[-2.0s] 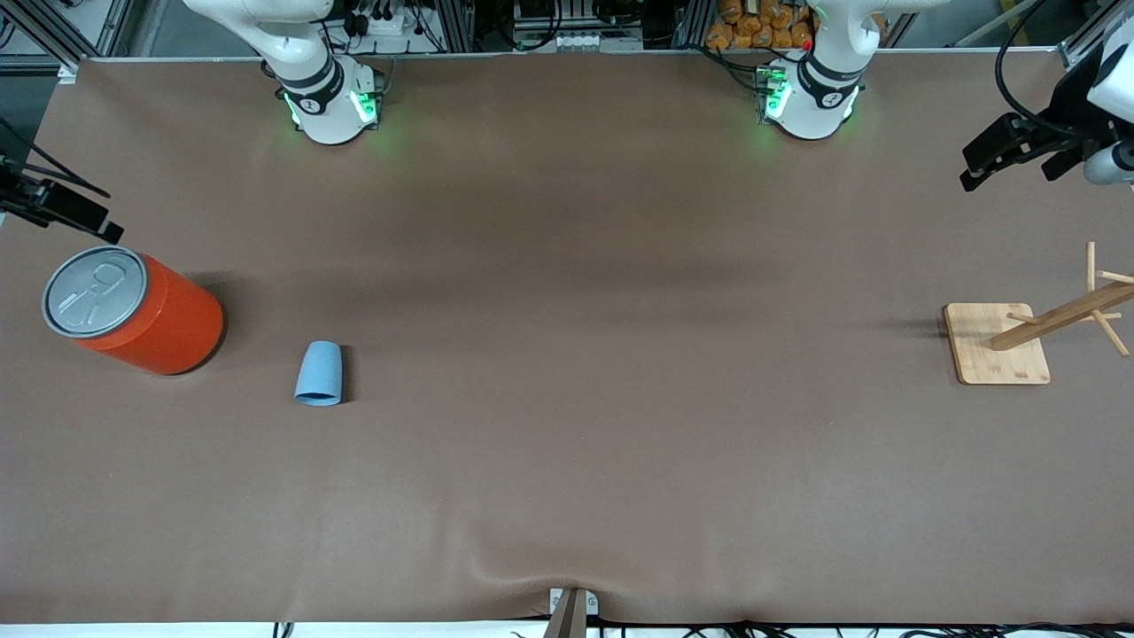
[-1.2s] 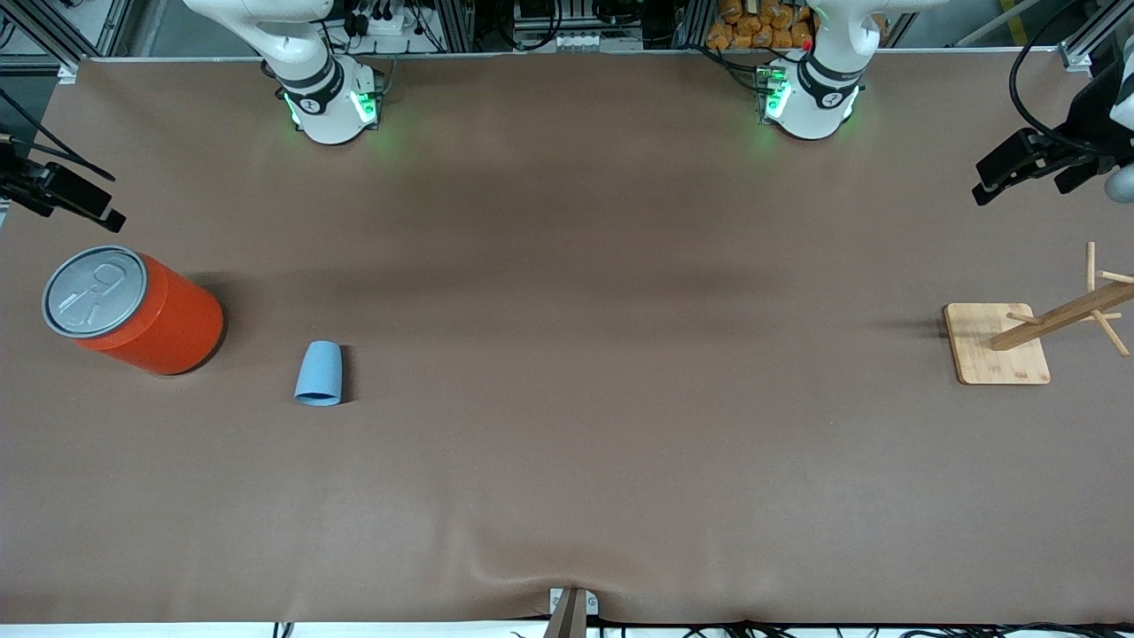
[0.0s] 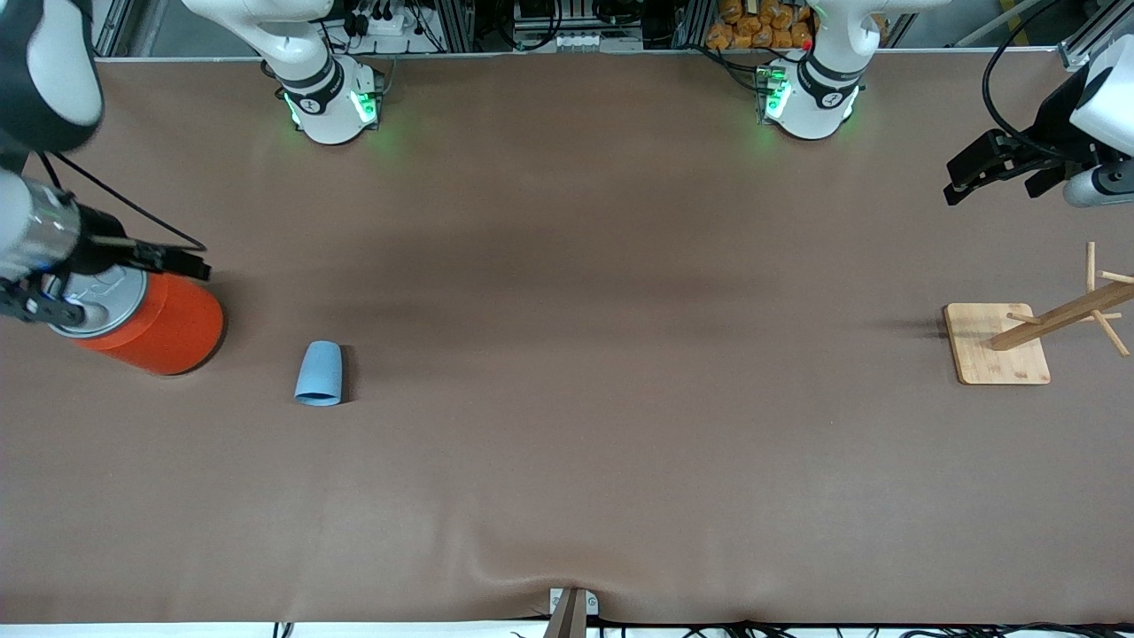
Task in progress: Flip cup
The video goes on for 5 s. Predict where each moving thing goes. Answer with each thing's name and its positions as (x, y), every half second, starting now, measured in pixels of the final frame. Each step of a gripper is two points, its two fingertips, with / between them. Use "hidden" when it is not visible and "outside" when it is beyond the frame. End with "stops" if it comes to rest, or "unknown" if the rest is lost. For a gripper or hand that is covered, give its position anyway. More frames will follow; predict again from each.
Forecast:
light blue cup: (319, 374) (319, 374) (319, 374) (319, 374) (324, 375) (369, 374) (439, 371) (526, 349) (575, 325) (594, 310) (596, 311)
robot's left gripper: (953, 197)/(1028, 189) (953, 201)/(1027, 195) (962, 205)/(1036, 198) (962, 206)/(1036, 199) (962, 206)/(1035, 199) (959, 206)/(1033, 199) (953, 208)/(1027, 202) (945, 208)/(1019, 202) (933, 206)/(1007, 202) stops
robot's right gripper: (148, 263)/(206, 274) (219, 325)/(269, 333) (267, 350)/(315, 351) (295, 365)/(340, 363) (301, 376)/(341, 371) (318, 375)/(356, 367) (405, 374)/(442, 351) (507, 363)/(526, 323) (572, 335)/(579, 297) (594, 327)/(600, 293) (596, 325)/(602, 291)

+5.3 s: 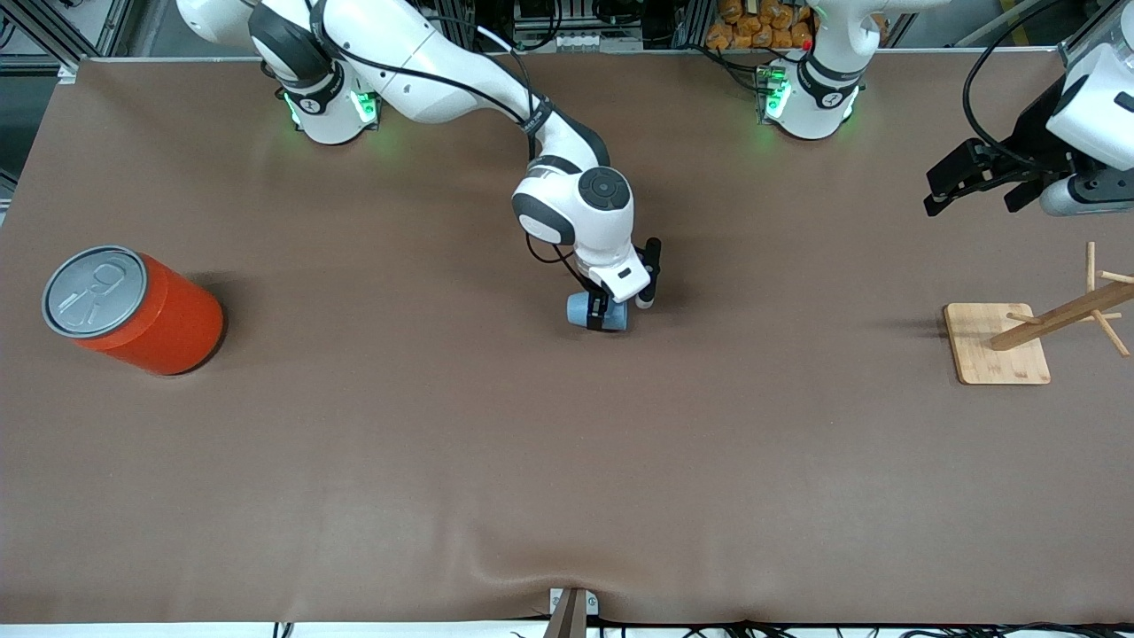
robot's left gripper: (933, 207)/(1007, 204) (932, 208)/(1007, 204) (907, 221)/(979, 218) (806, 313)/(861, 312) (699, 340)/(742, 337) (635, 316)/(670, 312) (620, 297)/(645, 296) (620, 289)/(640, 289) (618, 293)/(632, 294) (613, 297)/(624, 296) (610, 296)/(610, 296)
robot's right gripper: (596, 327)/(602, 294) (595, 332)/(601, 292) (597, 332)/(604, 293) (602, 304)/(609, 263) (563, 293)/(581, 249) (417, 340)/(461, 294) (248, 385)/(314, 349) (118, 312)/(185, 318) (100, 242)/(158, 260) (56, 219)/(114, 239) (27, 225)/(94, 237)

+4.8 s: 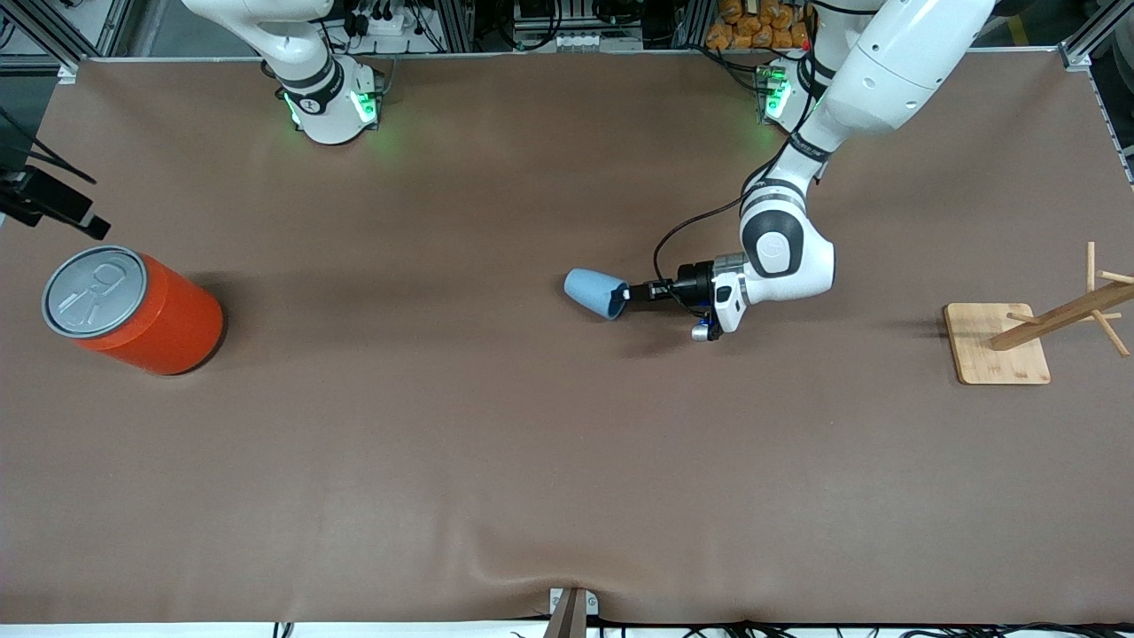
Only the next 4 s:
robot's left gripper: (609, 296)/(613, 296) (613, 299)/(614, 299) (640, 335)/(642, 334) (683, 351)/(701, 343) (692, 349)/(714, 341) (692, 349)/(714, 341) (705, 344)/(732, 336) stops

